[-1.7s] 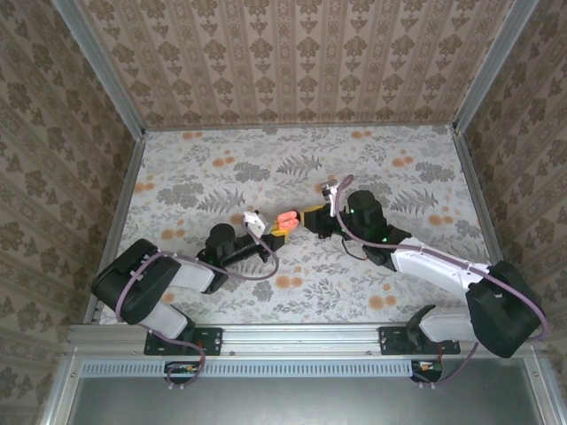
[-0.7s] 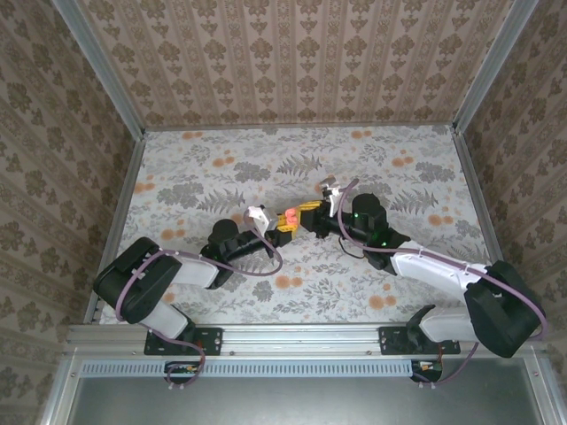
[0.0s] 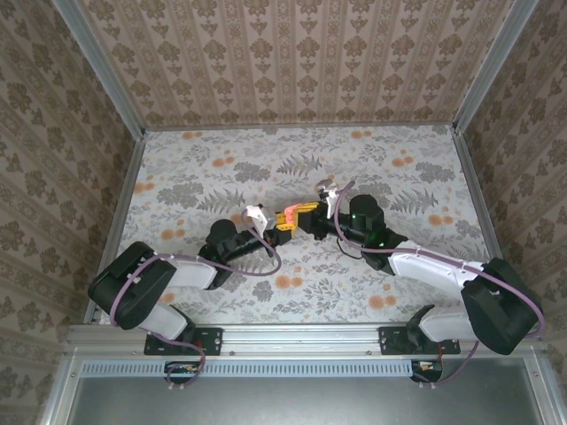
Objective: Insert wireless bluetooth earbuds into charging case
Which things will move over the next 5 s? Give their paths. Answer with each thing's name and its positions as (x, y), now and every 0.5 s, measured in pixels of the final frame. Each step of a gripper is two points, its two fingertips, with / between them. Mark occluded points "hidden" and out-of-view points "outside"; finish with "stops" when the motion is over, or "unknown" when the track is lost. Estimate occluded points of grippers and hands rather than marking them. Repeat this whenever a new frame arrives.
robot's right gripper: (293, 212)/(297, 209) (297, 216)/(301, 212) (295, 220)/(299, 216) (295, 222)/(298, 217) (293, 225)/(297, 219) (291, 229)/(295, 221) (291, 229)/(299, 216) (293, 227)/(302, 211) (297, 223)/(306, 212) (298, 224)/(304, 220) (295, 225)/(300, 223)

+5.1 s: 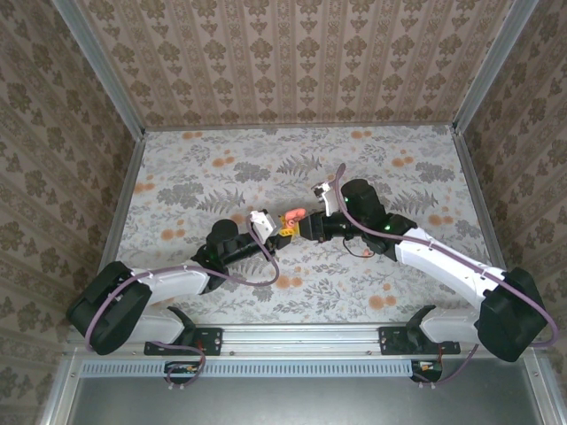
robot's left gripper: (294, 223)/(297, 228) (294, 222)/(297, 227) (293, 223)/(296, 228) (293, 223)/(296, 228) (293, 223)/(295, 228) (292, 224)/(295, 229) (292, 224)/(295, 229) (293, 225)/(295, 230) (292, 225)/(295, 230) (289, 232)/(292, 237) (288, 233)/(291, 237)
robot's right gripper: (295, 226)/(300, 224) (296, 225)/(300, 223) (296, 222)/(300, 221) (296, 220)/(300, 219) (294, 219)/(298, 217) (296, 215)/(303, 212) (291, 220)/(297, 217) (290, 222)/(294, 220) (289, 223)/(295, 220) (339, 213)/(348, 212) (361, 239)/(377, 238)

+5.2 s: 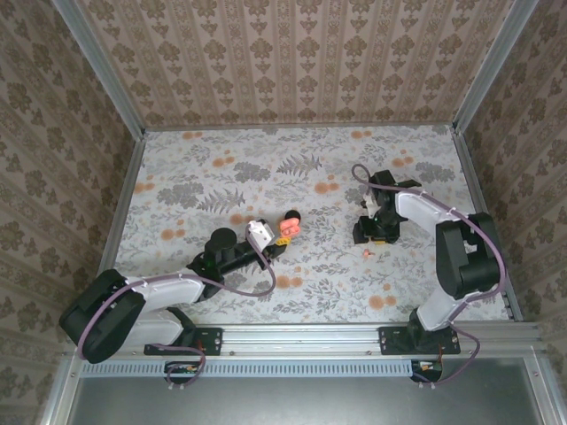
pink charging case: (290, 228) (290, 228) (289, 227) (287, 226) (286, 226) (285, 227) (288, 230) (292, 228) (296, 223) (300, 219) (301, 219)
pink earbud: (286, 231) (286, 231) (286, 231) (285, 230) (283, 231) (283, 232) (285, 234) (289, 231) (293, 227) (297, 222) (298, 223)
pink earbud: (367, 253) (367, 253) (366, 255) (364, 257) (363, 258) (365, 258) hidden hidden hidden (303, 222) (306, 222)
robot's left gripper: (288, 232)/(291, 237) (288, 232)/(291, 237) (288, 232)/(291, 237) (286, 232)/(289, 236) (284, 232)/(287, 237) (284, 232)/(287, 237) (285, 234)/(288, 238) (293, 233)/(296, 237) (299, 226)/(302, 230) stops
robot's right gripper: (360, 242)/(375, 241) (358, 250)/(373, 249) (353, 254)/(367, 255) (355, 251)/(369, 251) (356, 255)/(369, 254) (359, 258)/(368, 256) (357, 253)/(364, 252) (333, 225)/(339, 225) (309, 215)/(314, 214) stops

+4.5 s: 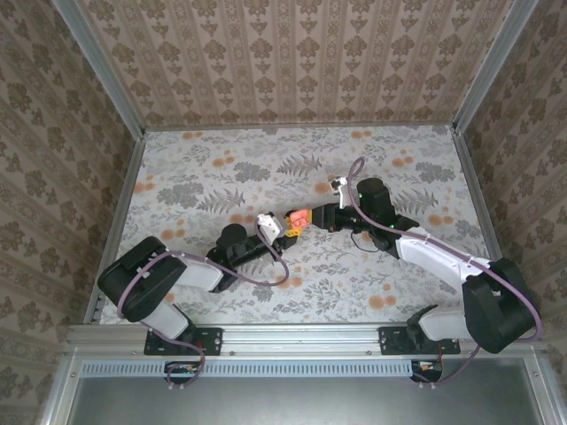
pink earbud: (303, 222) (306, 222) (308, 221) (311, 220) (315, 226) (317, 228) (317, 229) (317, 230) (316, 230) (313, 228) (310, 226)
robot's right gripper: (308, 213)/(312, 212) (307, 215)/(311, 214) (305, 216)/(315, 213) (323, 209)/(338, 198) (334, 221)/(348, 199) (330, 236)/(334, 218) (322, 238)/(323, 226) (319, 236)/(320, 227) (319, 235)/(319, 229) (316, 231)/(317, 227) (312, 230)/(313, 226)

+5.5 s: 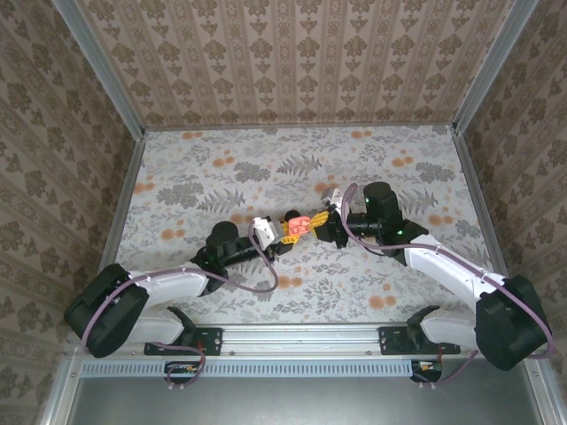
pink charging case: (299, 226) (298, 225) (297, 222) (296, 221) (295, 220) (295, 219) stops
robot's left gripper: (298, 230)/(300, 235) (296, 230)/(298, 235) (295, 228)/(298, 233) (294, 226)/(297, 232) (294, 225)/(297, 230) (293, 224)/(296, 229) stops

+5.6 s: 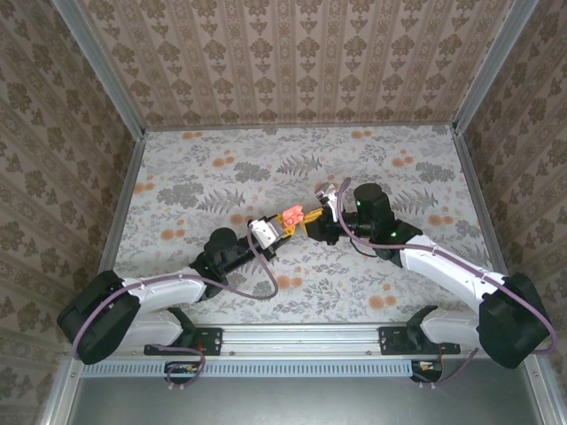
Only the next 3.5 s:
pink charging case: (293, 215) (292, 215) (283, 214) (261, 213) (241, 217) stops
pink earbud: (290, 220) (288, 221) (280, 219) (260, 217) (240, 221) stops
pink earbud: (300, 219) (297, 231) (297, 243) (297, 243) (297, 243) hidden hidden hidden
robot's left gripper: (292, 220)/(295, 225) (292, 220)/(295, 225) (286, 218)/(290, 223) (257, 217)/(261, 220) (240, 223)/(245, 226) stops
robot's right gripper: (300, 223)/(303, 219) (299, 224)/(303, 218) (304, 216)/(311, 209) (303, 219)/(313, 214) (293, 236)/(304, 227) (290, 245)/(299, 237) (293, 247)/(300, 239) (295, 244)/(300, 239)

